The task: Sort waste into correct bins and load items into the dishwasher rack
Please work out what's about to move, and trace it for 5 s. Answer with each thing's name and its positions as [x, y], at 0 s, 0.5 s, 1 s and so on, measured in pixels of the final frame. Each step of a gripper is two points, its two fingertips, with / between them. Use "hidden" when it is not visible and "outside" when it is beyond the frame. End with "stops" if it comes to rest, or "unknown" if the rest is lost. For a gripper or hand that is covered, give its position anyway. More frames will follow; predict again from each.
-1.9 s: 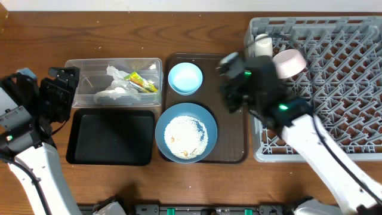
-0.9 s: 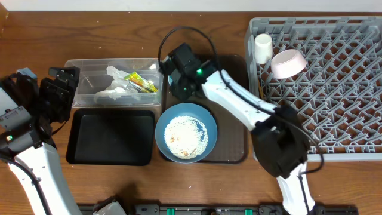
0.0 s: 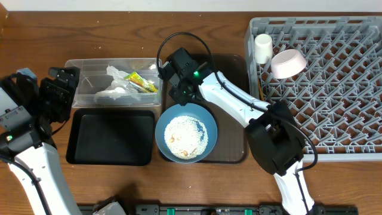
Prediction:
small light blue bowl: hidden hidden hidden [220, 72] [266, 78] [271, 86] [273, 94] [276, 95] [274, 94] [272, 94] [269, 98]
robot's right gripper: [178, 93]/[178, 93] [182, 93]/[182, 93] [185, 92]/[185, 92] [191, 82]/[191, 82] [261, 76]/[261, 76] [266, 82]/[266, 82] [284, 91]/[284, 91] [284, 96]/[284, 96] [284, 93]/[284, 93] [282, 93]/[282, 93] [278, 102]/[278, 102]

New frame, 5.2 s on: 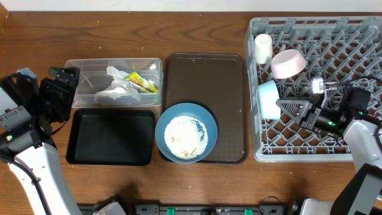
small light blue bowl: [269, 100] [270, 97] [269, 100] [269, 93] [269, 87] [266, 81] [264, 85] [269, 83] [274, 92] [277, 99] [279, 106]
robot's right gripper: [278, 101]/[278, 101] [280, 98]/[280, 98] [278, 103]/[278, 103] [281, 97]/[281, 97] [283, 91]/[283, 91] [273, 79]/[273, 79] [269, 87]/[269, 87] [274, 89]/[274, 89] [283, 97]/[283, 97] [288, 100]/[288, 100] [314, 101]/[313, 101]

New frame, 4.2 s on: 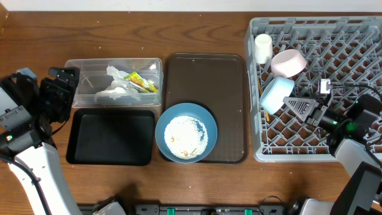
small light blue bowl: [276, 95] [278, 102] [279, 109] [281, 116] stops
robot's right gripper: [285, 99]/[285, 99] [293, 101]/[292, 101] [327, 97]/[326, 97] [331, 49]/[328, 51] [278, 54]/[286, 58] [276, 117]/[276, 117] [287, 113]/[290, 113] [281, 93]/[286, 93] [209, 107]/[216, 104] [160, 149]/[165, 142] [160, 157]/[163, 151]

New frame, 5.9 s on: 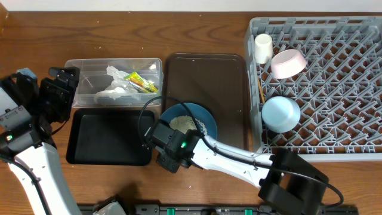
dark blue plate: [186, 133] [187, 131] [191, 125] [201, 119] [209, 112] [210, 109] [206, 109] [197, 117] [195, 119] stops
white rice with food scraps: [186, 137] [186, 135] [191, 126] [203, 116] [213, 107] [214, 103] [210, 104] [202, 112] [201, 116] stops
robot's left gripper: [67, 82]/[76, 59] [67, 82]/[76, 59] [67, 82]/[76, 59] [67, 82]/[76, 59] [67, 82]/[76, 59] [67, 82]/[76, 59] [67, 82]/[76, 59] [67, 82]/[76, 59] [67, 82]/[76, 59] [67, 82]/[76, 59] [77, 92]/[84, 68]
robot's right gripper: [164, 160]/[168, 155] [166, 157]/[167, 157] [171, 144]/[171, 144] [180, 135]/[180, 135] [190, 126]/[190, 126] [192, 119]/[192, 119] [186, 126]/[186, 126] [174, 141]/[178, 135] [187, 113]/[195, 106] [279, 62]/[315, 60] [291, 61]/[327, 61]

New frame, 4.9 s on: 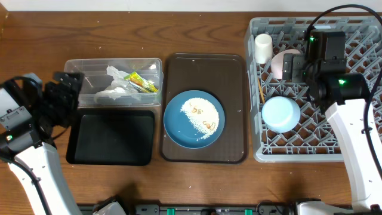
white rice with food scraps: [201, 117] [201, 117] [201, 117] [201, 117] [201, 117] [201, 117] [201, 117] [201, 117] [200, 117] [199, 116] [192, 121]
robot's left gripper: [73, 88]/[81, 64] [146, 89]/[147, 89] [210, 129]/[221, 132] [228, 121]/[240, 125] [228, 123]/[237, 126] [228, 124]/[235, 127] [227, 126]/[234, 128] [226, 127]/[233, 129] [222, 131]/[228, 133] [223, 131]/[228, 133] [224, 131]/[225, 131]

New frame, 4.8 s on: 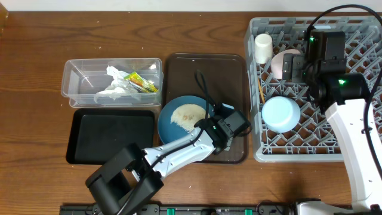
dark blue plate: [188, 124] [189, 124] [183, 127] [172, 125] [148, 118] [131, 119] [128, 113] [122, 114] [114, 117] stops
white rice with food scraps: [192, 121] [193, 121] [186, 124] [173, 122] [147, 119] [125, 127] [119, 123] [112, 130] [112, 139] stops
robot's left gripper: [225, 131]/[225, 131] [225, 129]/[225, 130] [232, 134]/[233, 134] [219, 133]/[219, 133] [183, 107]/[183, 107] [150, 94]/[151, 94] [131, 88]/[131, 88] [119, 92]/[119, 92] [100, 98]/[100, 98] [97, 101]/[97, 101] [98, 101]/[97, 101]

